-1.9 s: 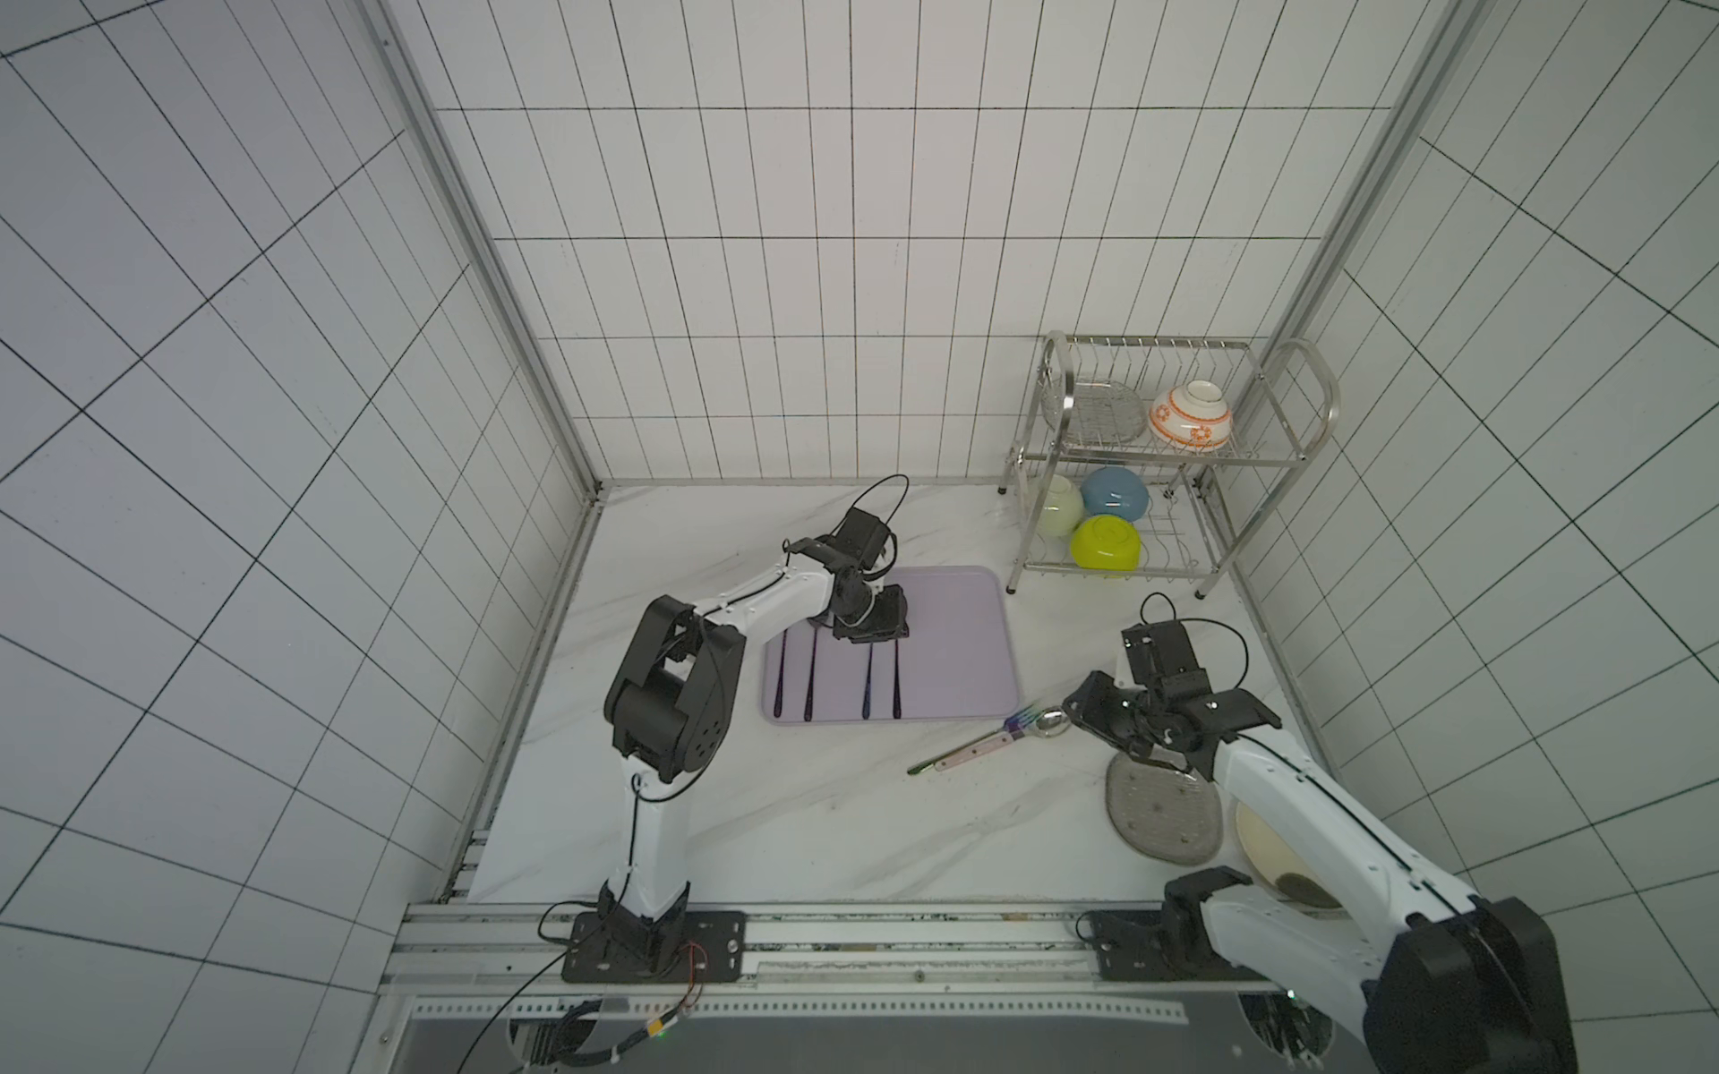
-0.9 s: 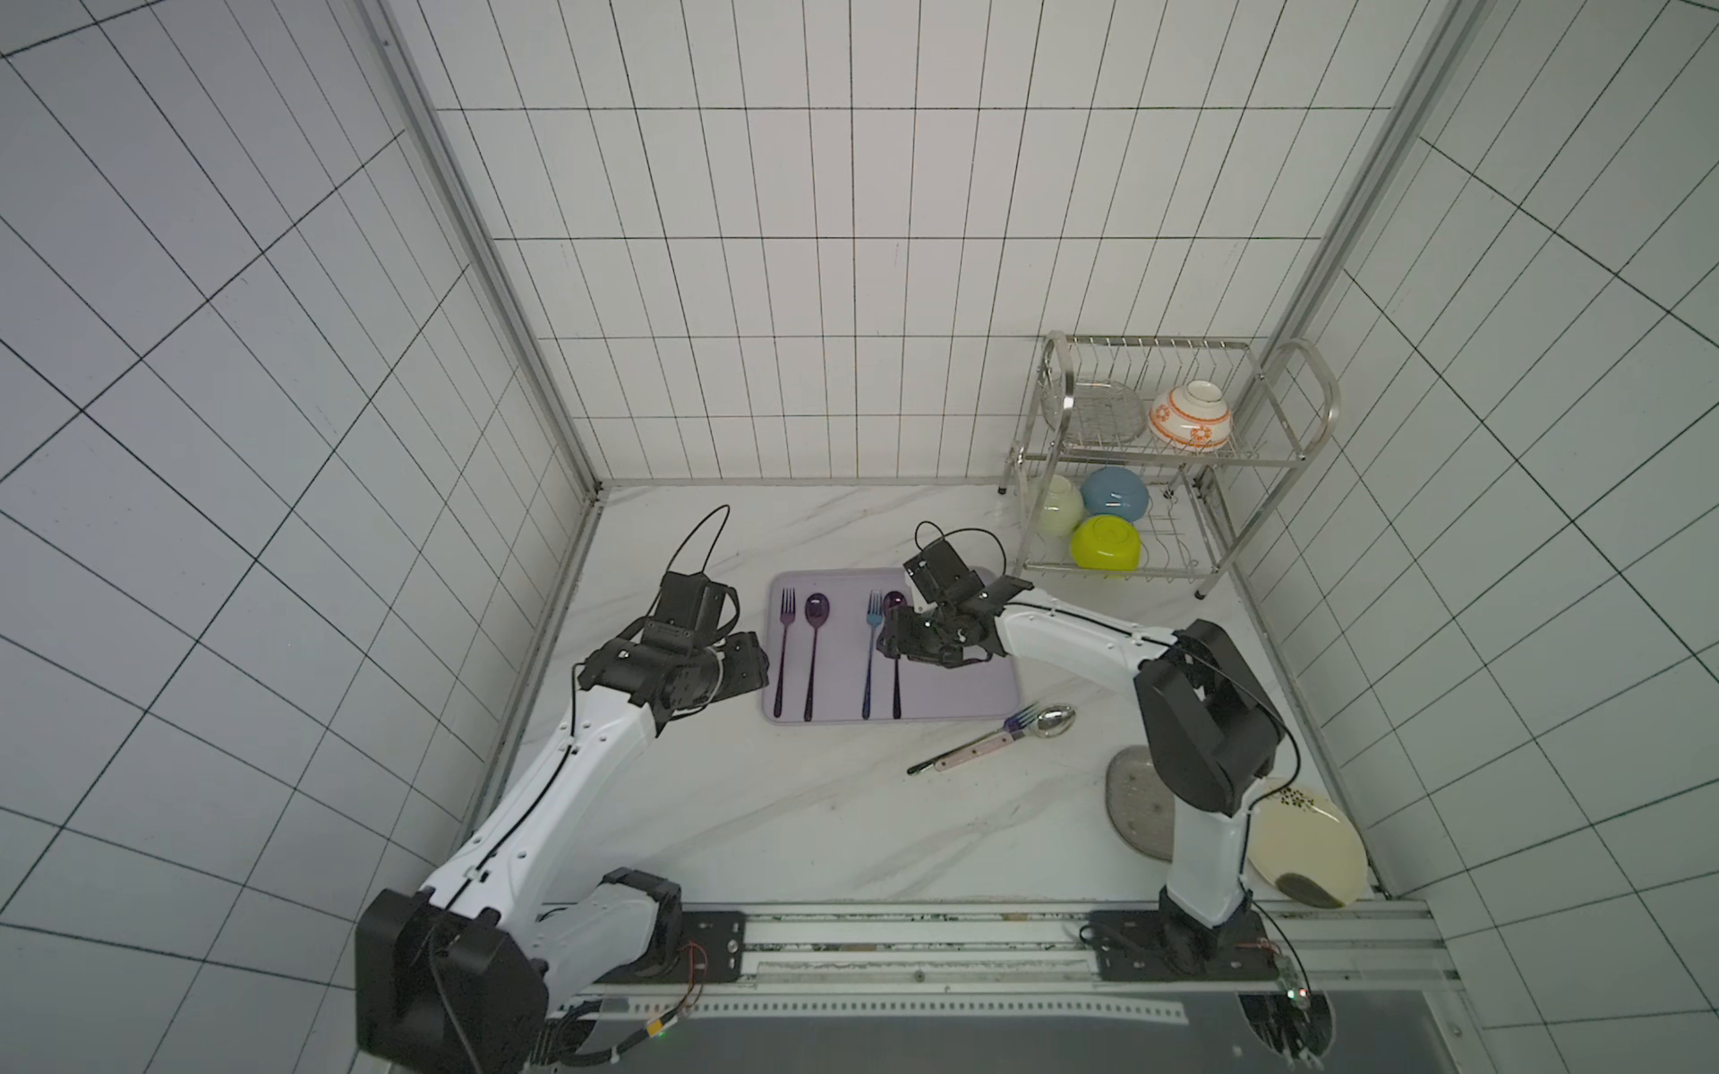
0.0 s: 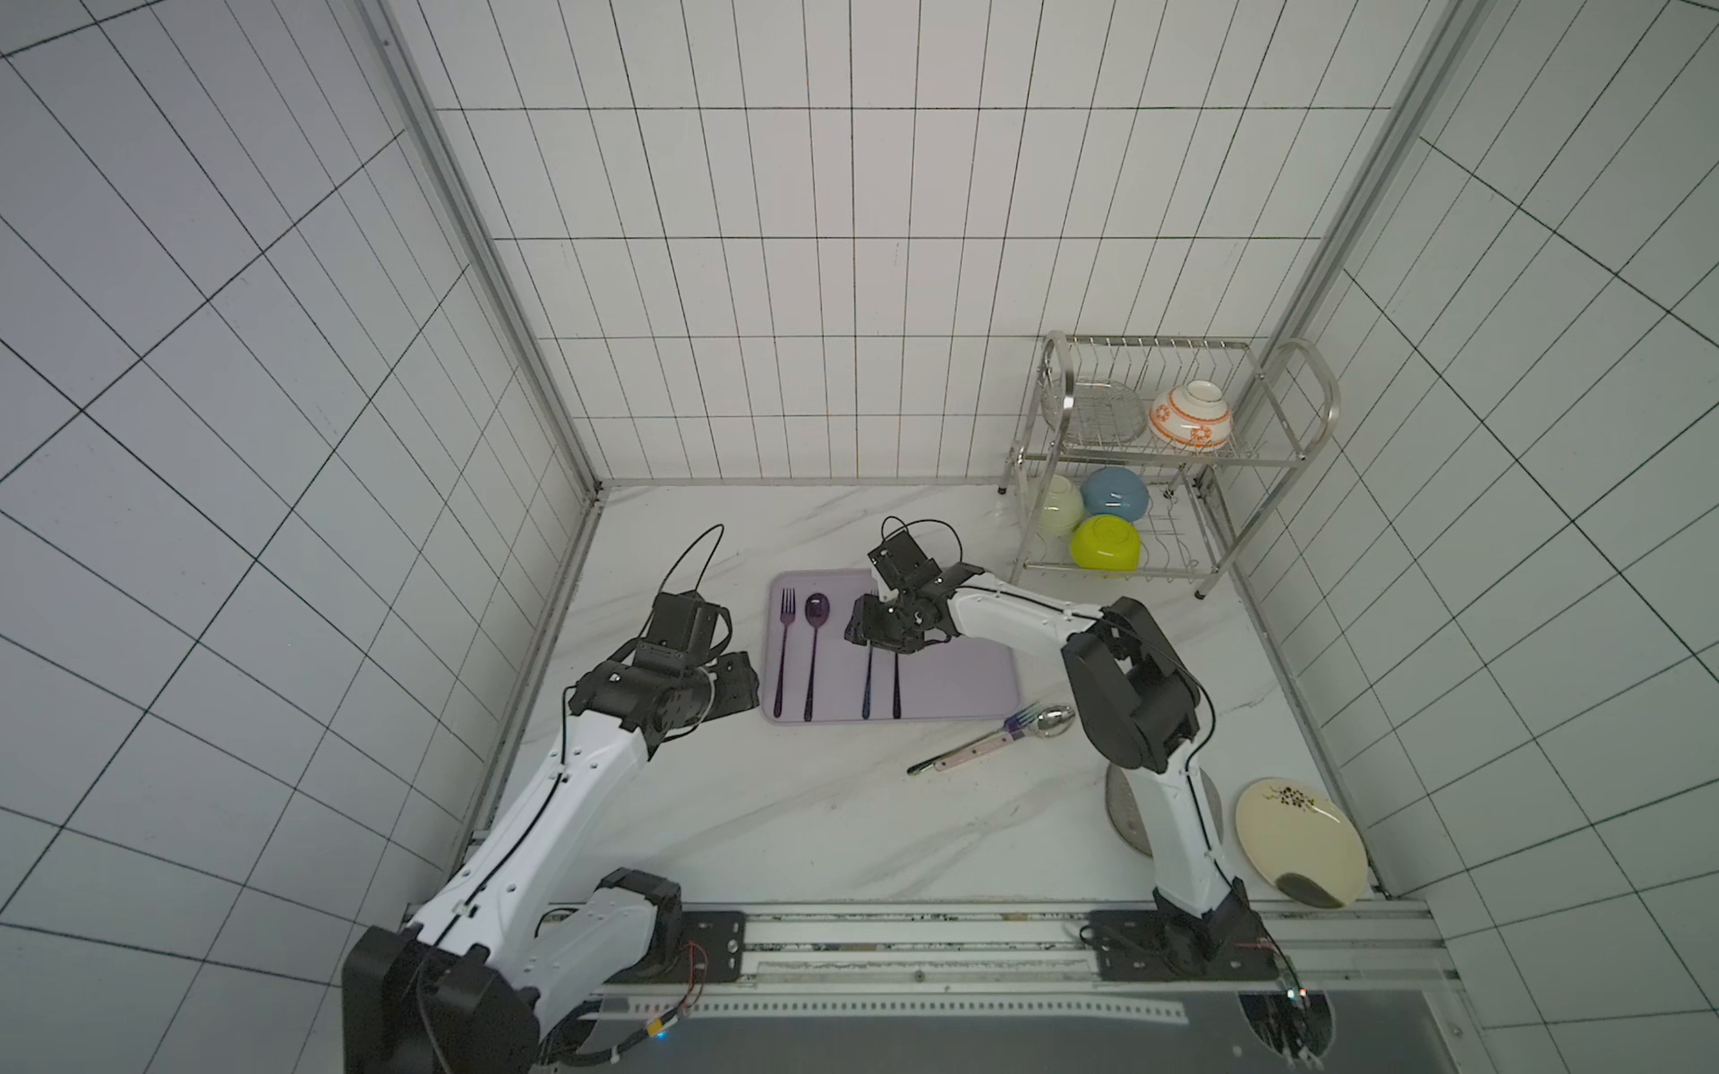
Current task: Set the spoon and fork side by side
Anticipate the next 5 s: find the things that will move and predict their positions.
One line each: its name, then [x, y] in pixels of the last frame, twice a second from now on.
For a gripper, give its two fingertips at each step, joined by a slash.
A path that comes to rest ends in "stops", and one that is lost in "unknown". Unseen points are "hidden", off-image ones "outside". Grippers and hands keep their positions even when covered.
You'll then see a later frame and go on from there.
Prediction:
iridescent fork: [978, 741] [978, 741] [978, 741] [978, 741] [978, 741] [982, 746] [989, 758] [991, 763] [993, 766] [998, 772] [988, 780]
silver spoon with pink handle: [1015, 736] [1015, 736] [1015, 736] [1015, 736] [1015, 736] [1015, 738] [1019, 746] [1021, 749] [1025, 756] [1033, 764] [1043, 765]
robot's left gripper: [711, 694]/[753, 681] [711, 693]/[753, 681] [710, 694]/[754, 681] [775, 699]/[830, 698] [939, 749]/[982, 778] [963, 745]/[995, 769] [977, 770]/[998, 787] [989, 741]/[1006, 753] [993, 753]/[1002, 759] [1008, 765]/[1014, 771] [1006, 766]/[1007, 768]
robot's right gripper: [844, 635]/[873, 640] [850, 640]/[872, 642] [856, 644]/[878, 644] [951, 628]/[984, 631] [1086, 703]/[1116, 719] stops

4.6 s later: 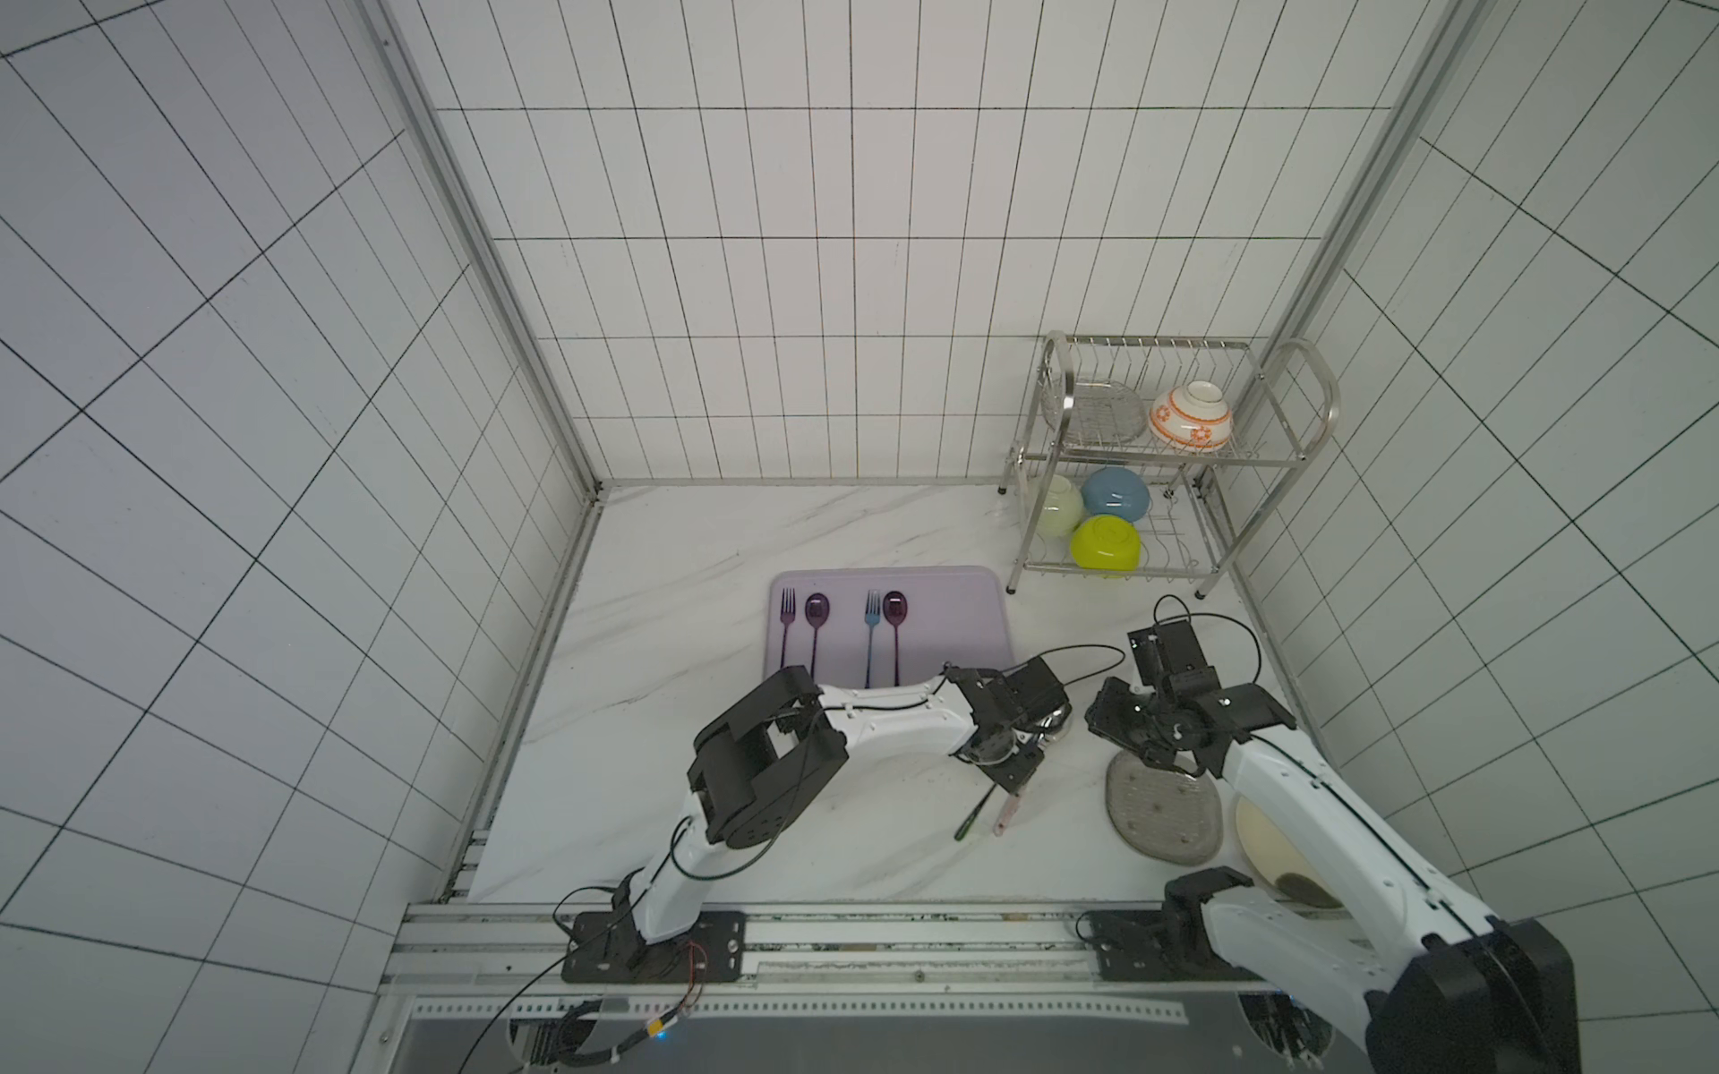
iridescent fork: [999, 773] [986, 781] [964, 688] [936, 686] [940, 690] [940, 690] [940, 690] [945, 679] [957, 653] stops
robot's left gripper: [1009, 765]/[1013, 768] [996, 770]/[998, 771] [972, 693]/[973, 694] [958, 657]/[960, 657] [835, 615]/[880, 612] [711, 678]/[771, 664] stops
robot's right gripper: [1088, 714]/[1113, 727] [1093, 710]/[1117, 723] [1100, 706]/[1124, 718] [1100, 711]/[1125, 724] [1029, 692]/[1056, 691] [925, 683]/[945, 673] [926, 691]/[937, 685] [937, 684]/[940, 683] [964, 649]/[966, 649] [954, 640]/[956, 640] [949, 640]/[951, 640]

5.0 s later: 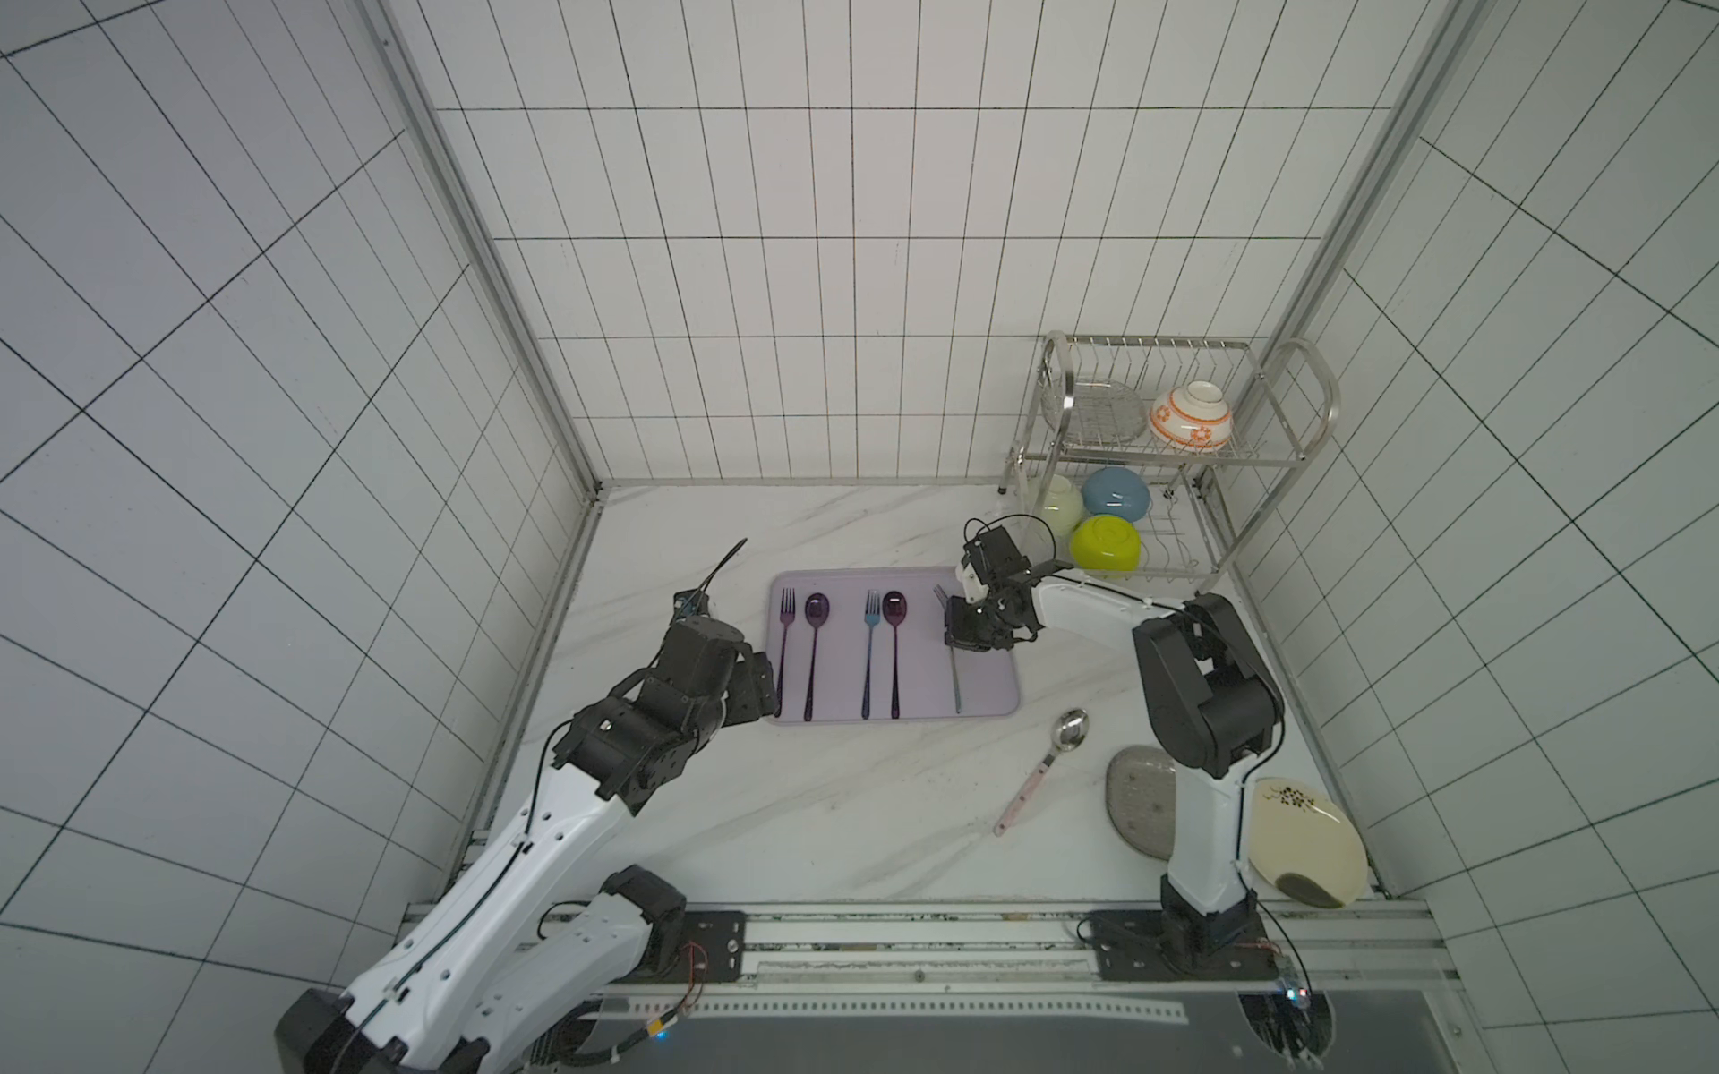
silver spoon with pink handle: [1045, 765] [1045, 765] [1045, 765] [1045, 765] [1045, 765] [1043, 767] [1037, 755] [1024, 709] [990, 644] [974, 644] [972, 644]
robot's right gripper: [949, 640]/[951, 640] [946, 643]/[949, 644] [954, 641]/[965, 644] [980, 644]/[1010, 653] [1030, 762]/[1061, 779] [1026, 772]/[1050, 785] [1036, 771]/[1044, 774] [1014, 706]/[1023, 707] [980, 646]/[987, 646] [969, 650]/[976, 651] [964, 646]/[978, 648]

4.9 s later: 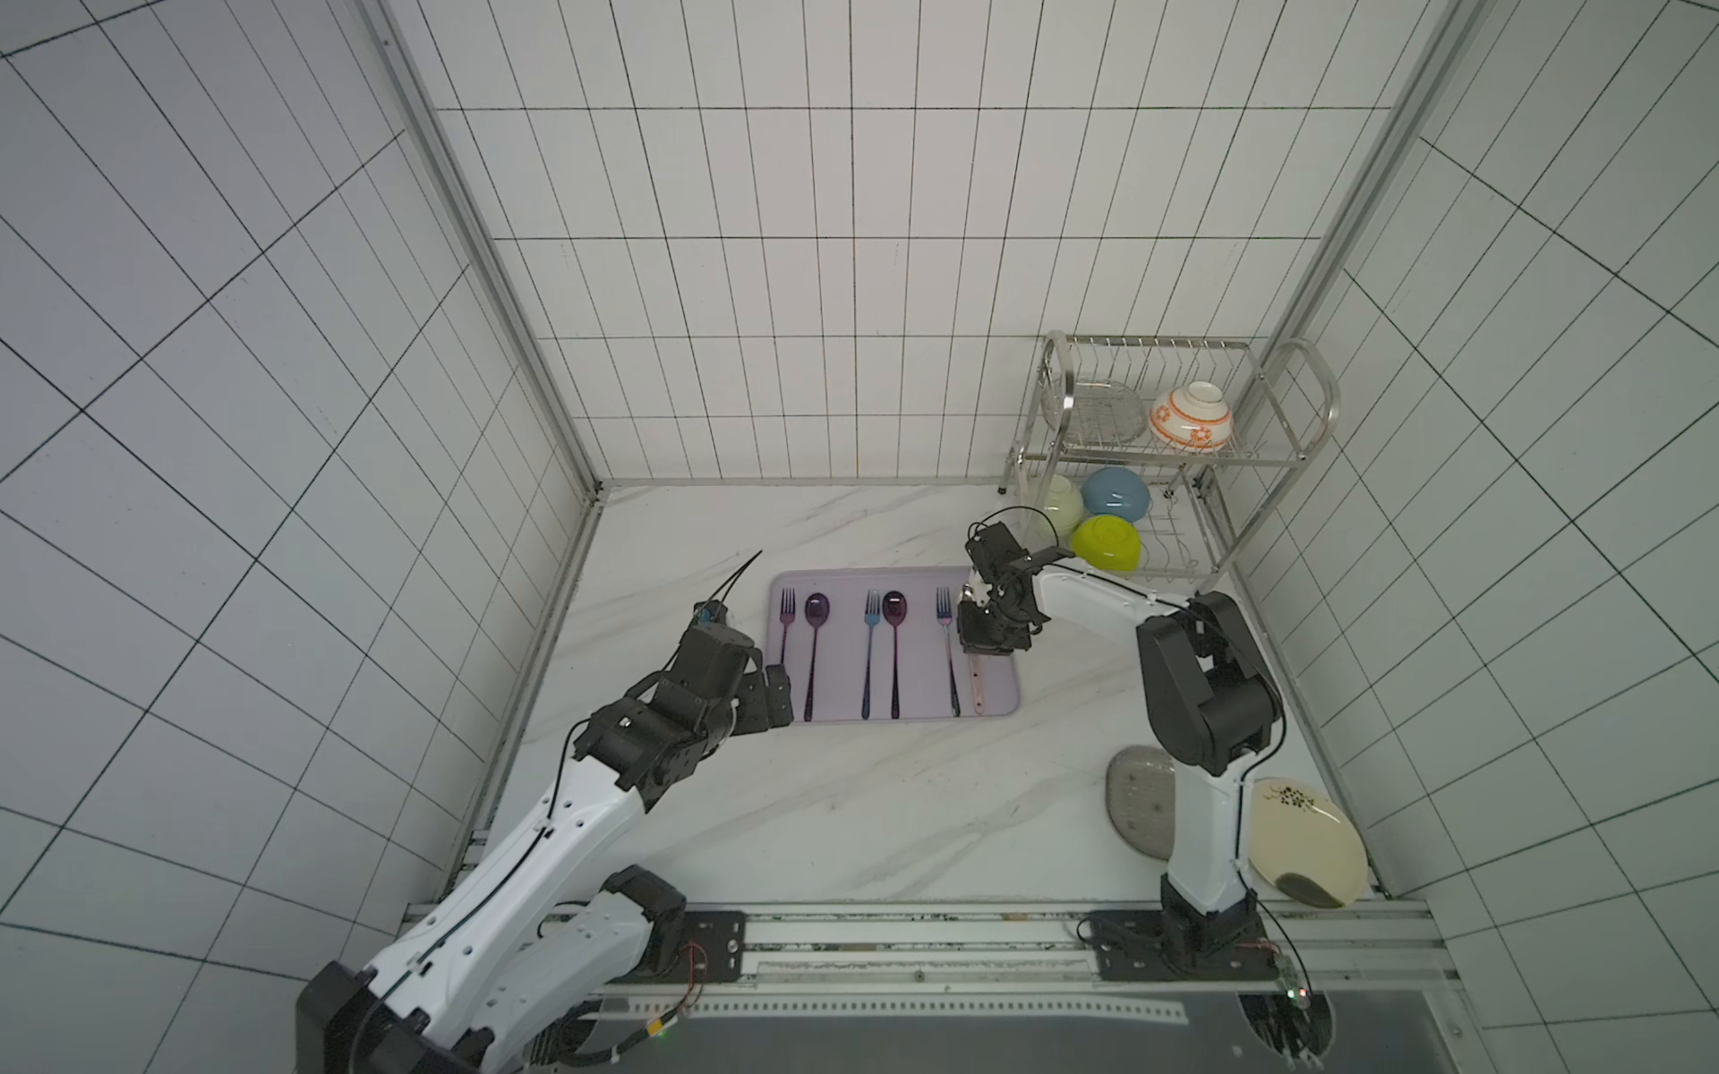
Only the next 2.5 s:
robot's left gripper: [714, 694]/[784, 683] [711, 693]/[782, 682] [682, 643]/[754, 629] [626, 667]/[688, 642] [633, 615]/[695, 597] [645, 612]/[707, 598]
robot's right gripper: [966, 648]/[978, 649] [963, 636]/[990, 640] [1067, 629]/[1137, 637] [1140, 639]/[1207, 659] [1131, 626]/[1195, 641] [1134, 615]/[1198, 629]

